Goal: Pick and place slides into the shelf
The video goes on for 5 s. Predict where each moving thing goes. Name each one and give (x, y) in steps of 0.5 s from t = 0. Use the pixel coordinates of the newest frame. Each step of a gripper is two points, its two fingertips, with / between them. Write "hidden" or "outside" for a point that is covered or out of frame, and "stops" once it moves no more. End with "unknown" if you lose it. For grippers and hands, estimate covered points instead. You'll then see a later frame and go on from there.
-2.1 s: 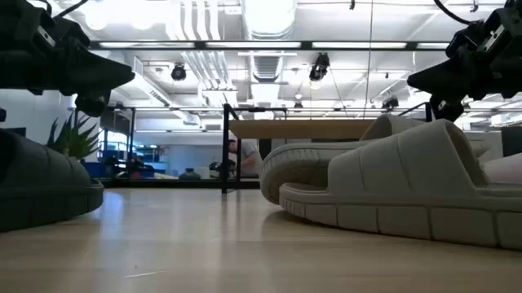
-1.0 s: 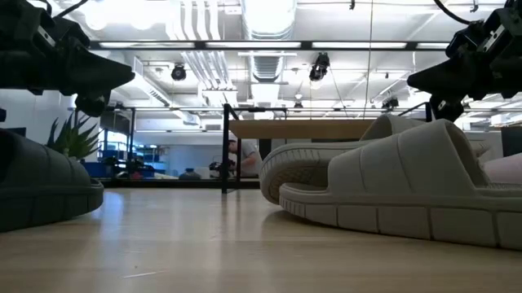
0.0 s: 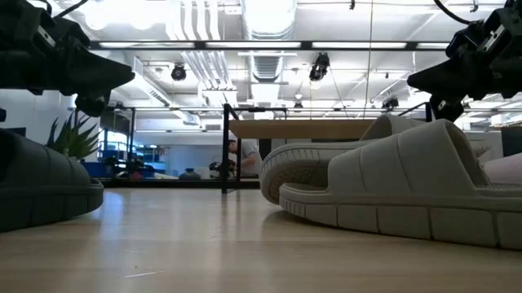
beige slide sandal: (369, 166) (369, 166) (369, 166) (369, 166) (369, 166) (369, 166) (369, 166) (369, 166) (369, 166) (369, 165) (363, 148)
robot's left gripper: (128, 86)/(126, 82) (128, 86)/(126, 82) (128, 86)/(126, 82) (128, 86)/(126, 82) (130, 84)/(128, 80) (130, 68)/(129, 62) (128, 54)/(126, 47) (131, 61)/(129, 54) (134, 73)/(133, 66) (136, 80)/(134, 73) (136, 83)/(134, 76)
robot's right gripper: (408, 82)/(408, 83) (408, 82)/(408, 82) outside outside outside outside (330, 47)/(331, 48) (374, 81)/(386, 88) (376, 110)/(391, 110) (383, 139)/(394, 133) (394, 144)/(395, 143)

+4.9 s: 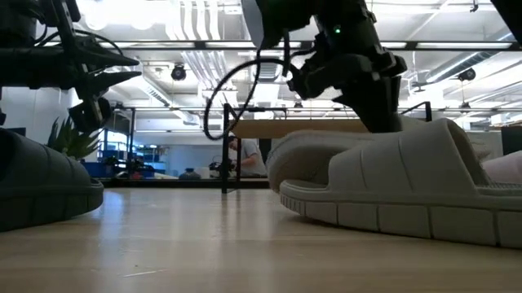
beige slide sandal: (372, 161) (327, 95) (305, 56) (310, 73) (303, 107) stops
beige slide sandal: (419, 192) (421, 191) (421, 191) (421, 191) (421, 191) (421, 191) (421, 191) (421, 191) (416, 171) (404, 120) (392, 69)
robot's left gripper: (136, 83)/(134, 76) (136, 83)/(134, 76) (136, 84)/(135, 77) (137, 84)/(136, 78) (142, 89)/(141, 83) (142, 92)/(142, 85) (142, 91)/(142, 82) (142, 88)/(142, 79) stops
robot's right gripper: (389, 143)/(392, 141) (358, 102)/(358, 102) (304, 14)/(304, 14) (310, 66)/(310, 66) (301, 104)/(301, 104) (318, 105)/(317, 100) (352, 51)/(370, 62) outside/(483, 11) (445, 72)/(520, 109) (391, 140)/(443, 168) (348, 62)/(349, 63)

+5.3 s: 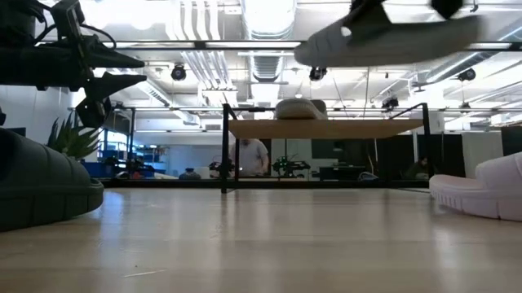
beige slide sandal: (301, 110) (300, 110) (299, 110) (299, 110) (299, 110) (299, 110) (299, 110) (297, 110) (291, 109) stops
beige slide sandal: (385, 39) (381, 62) (377, 85) (373, 107) (374, 110) (375, 112) (375, 112) (373, 111) (344, 109) (337, 109) (337, 109)
robot's right gripper: (351, 20)/(351, 20) (375, 76)/(377, 76) (349, 106)/(352, 107) (336, 109)/(349, 111) (340, 93)/(354, 94) (374, 92)/(378, 90) (382, 103)/(383, 103) (374, 121)/(374, 121) (362, 104)/(363, 104) (358, 81)/(358, 82) (293, 80)/(294, 80)

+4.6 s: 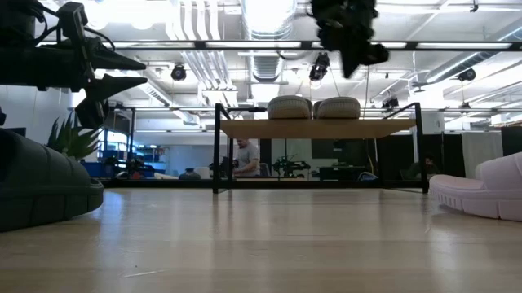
robot's left gripper: (142, 88)/(141, 78) (142, 88)/(141, 79) (142, 88)/(141, 78) (143, 92)/(142, 82) (143, 93)/(142, 83) (143, 89)/(141, 79) (113, 61)/(113, 60) (52, 51)/(46, 40) outside outside outside
robot's right gripper: (344, 76)/(345, 77) (290, 91)/(291, 91) (291, 101)/(292, 101) (309, 102)/(310, 103) (339, 104)/(340, 104) (355, 55)/(355, 57) (324, 18)/(326, 20) (406, 32)/(411, 35) (416, 28)/(423, 34) (418, 37)/(424, 47) (421, 70)/(427, 77)

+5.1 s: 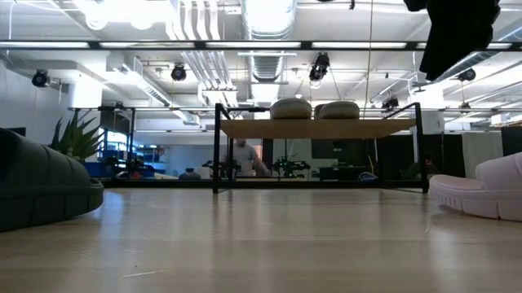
black slide sandal: hidden hidden (100, 44) (220, 87) (243, 160) (243, 176) (244, 181) stops
black slide sandal: (41, 184) (41, 184) (41, 184) (41, 184) (41, 184) (41, 184) (41, 184) (41, 184) (41, 184) (65, 135) (134, 73)
robot's left gripper: outside outside (107, 59)/(107, 59) (235, 125)/(235, 125) (250, 171)/(253, 174) (234, 168)/(244, 175) (235, 128)/(245, 128) (116, 81)/(90, 69) (13, 135)/outside (25, 175)/(1, 186) (192, 61)/(192, 61)
robot's right gripper: (423, 73)/(429, 80) (419, 78)/(427, 85) (379, 60)/(389, 69) (383, 58)/(392, 67) (394, 63)/(402, 70) (397, 65)/(404, 72) (398, 66)/(405, 72) (399, 68)/(405, 74) (397, 76)/(405, 81) stops

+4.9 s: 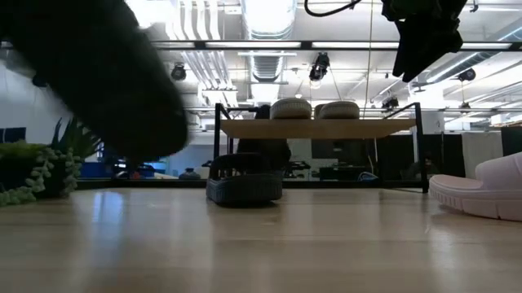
black slide sandal: (244, 181) (245, 181) (244, 182) (242, 182) (241, 182) (241, 182) (243, 182) (249, 182) (255, 182) stops
black slide sandal: (98, 69) (279, 90) (340, 120) (319, 152) (307, 171) (307, 171) (309, 173) (315, 177) (320, 181) (322, 183) (317, 183)
robot's left gripper: (139, 86)/(139, 86) (281, 111)/(281, 111) (315, 131)/(315, 131) (288, 144)/(300, 151) (275, 106)/(295, 103) (182, 153)/(210, 143) (185, 189)/(199, 185) (213, 188)/(220, 186) (196, 89)/(201, 83) (181, 46)/(184, 39) (179, 46)/(182, 39)
robot's right gripper: (396, 77)/(404, 81) (397, 77)/(405, 81) (413, 83)/(419, 85) (416, 83)/(421, 86) (423, 82)/(428, 87) (390, 76)/(397, 88) (392, 105)/(398, 114) (389, 104)/(395, 114) (388, 138)/(391, 143) (376, 186)/(376, 186) (346, 185)/(346, 185)

